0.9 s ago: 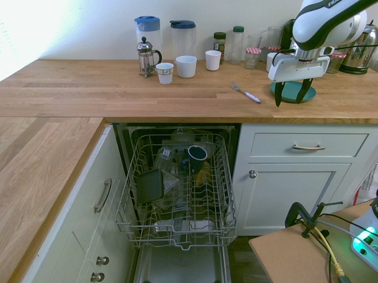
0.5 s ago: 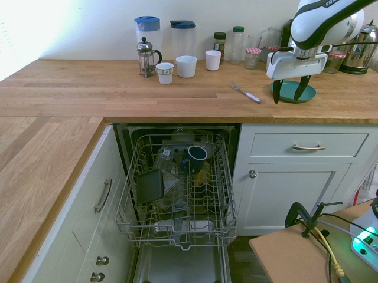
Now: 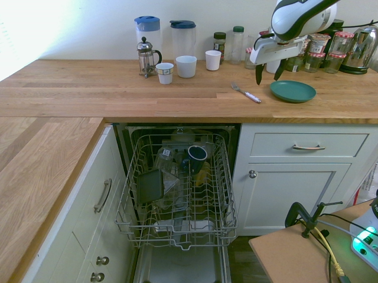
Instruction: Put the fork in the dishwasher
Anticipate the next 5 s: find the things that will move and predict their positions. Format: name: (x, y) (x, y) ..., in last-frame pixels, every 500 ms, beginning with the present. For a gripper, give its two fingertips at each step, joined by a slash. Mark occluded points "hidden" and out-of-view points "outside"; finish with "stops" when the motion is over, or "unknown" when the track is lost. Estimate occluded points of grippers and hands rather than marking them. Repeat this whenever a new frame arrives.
white-handled fork: (247, 94) (247, 94) (247, 94) (247, 94) (249, 93) (251, 91) (253, 90) (256, 75) (250, 74) (237, 91) (221, 118)
robot gripper: (258, 85)/(276, 81) (239, 86)/(255, 82) (239, 90)/(253, 87) (240, 95)/(253, 92) (244, 95)/(254, 92) (248, 93)/(255, 91) (252, 91)/(256, 90) (254, 77)/(258, 76) (248, 75)/(253, 75) (235, 93)/(240, 92) (219, 120)/(224, 119)

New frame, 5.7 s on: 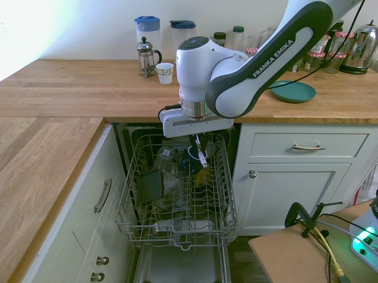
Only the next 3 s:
white-handled fork: (200, 153) (199, 167) (200, 184) (201, 199) (199, 202) (197, 205) (196, 207)
robot gripper: (198, 156)/(203, 154) (196, 169)/(202, 168) (197, 185)/(203, 184) (199, 200)/(204, 198) (199, 197)/(213, 195) (200, 194)/(221, 192) (201, 193)/(226, 190)

